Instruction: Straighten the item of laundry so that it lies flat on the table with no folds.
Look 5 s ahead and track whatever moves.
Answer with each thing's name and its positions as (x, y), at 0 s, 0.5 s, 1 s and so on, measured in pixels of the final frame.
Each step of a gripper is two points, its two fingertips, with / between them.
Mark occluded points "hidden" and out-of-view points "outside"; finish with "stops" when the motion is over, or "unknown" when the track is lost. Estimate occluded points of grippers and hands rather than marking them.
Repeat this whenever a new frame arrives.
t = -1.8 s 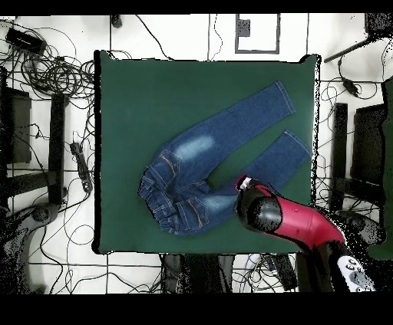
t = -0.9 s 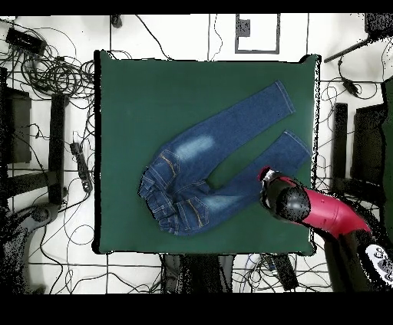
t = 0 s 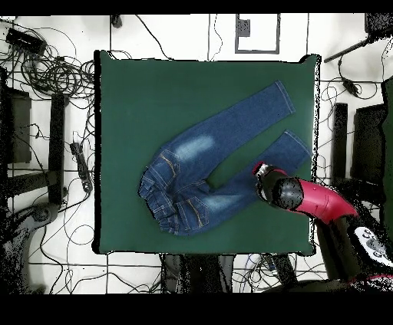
gripper: (261, 166)/(270, 172) (262, 166)/(269, 171) (267, 168)/(267, 168) (267, 168)/(267, 168) (269, 166)/(269, 166) (273, 158)/(273, 158) (274, 156)/(274, 156) (274, 156)/(274, 156) (275, 151)/(275, 151) (274, 141)/(282, 147) (277, 138)/(286, 145)

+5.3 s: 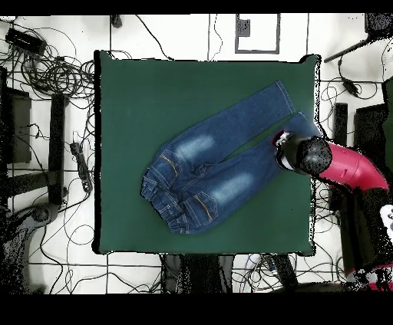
gripper: (281, 138)/(290, 145) (280, 144)/(291, 151) (265, 150)/(276, 157) (238, 154)/(250, 160) (215, 155)/(227, 161) (224, 165)/(235, 172) (240, 174)/(250, 181) (230, 182)/(240, 188) (217, 189)/(228, 195) (209, 191)/(220, 197) (196, 198)/(207, 202)

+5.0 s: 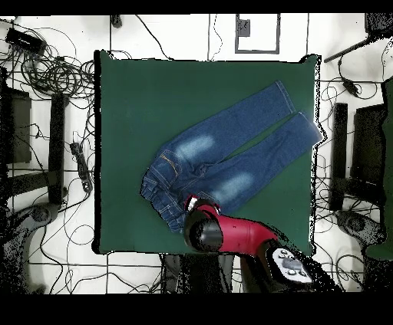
gripper: (198, 196)/(209, 201) (186, 208)/(197, 212) (184, 220)/(195, 224) (183, 226)/(194, 230) (182, 233)/(193, 237) (178, 242)/(189, 247) (173, 243)/(184, 247) (172, 240)/(183, 244) (175, 235)/(185, 239) (177, 221)/(188, 227) (180, 211)/(190, 216)

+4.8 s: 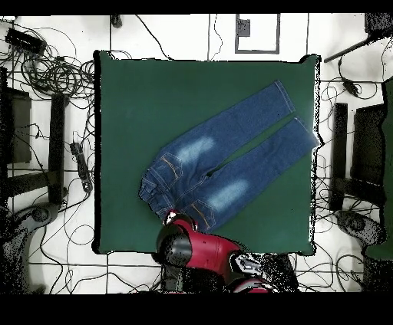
blue jeans: (225, 164) (225, 164) (226, 164) (227, 164) (228, 165) (228, 165) (225, 171) (222, 177) stops
gripper: (179, 211)/(189, 217) (182, 211)/(189, 214) (186, 213)/(186, 213) (190, 214)/(190, 214) (195, 219)/(195, 219) (194, 221)/(194, 221) (184, 233)/(184, 233) (181, 239)/(181, 239) (178, 240)/(188, 244) (182, 243)/(192, 247) (183, 240)/(194, 246)

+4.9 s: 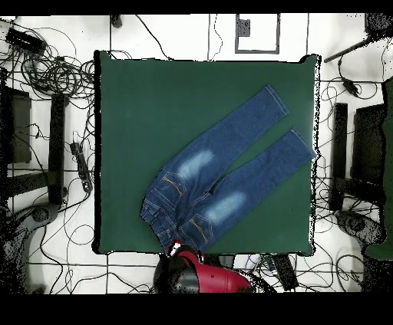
gripper: (184, 242)/(194, 247) (178, 226)/(188, 233) (172, 204)/(182, 210) (165, 186)/(175, 193) (155, 176)/(165, 182) (157, 172)/(167, 179) (173, 180)/(182, 187) (175, 181)/(184, 188) (173, 180)/(182, 186) (162, 176)/(172, 183) (157, 176)/(168, 182)

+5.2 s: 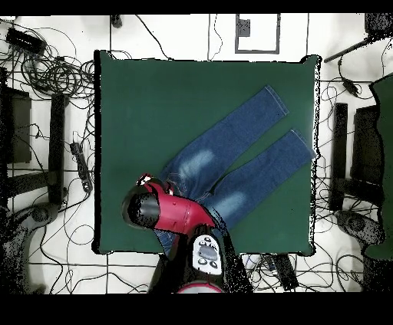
gripper: (158, 179)/(168, 185) (168, 183)/(177, 189) (169, 183)/(179, 189) (162, 181)/(172, 187) (154, 179)/(165, 185) (160, 183)/(170, 188) (162, 184)/(172, 190) (158, 184)/(168, 189) (157, 183)/(167, 189) (149, 180)/(160, 185) (146, 177)/(157, 182)

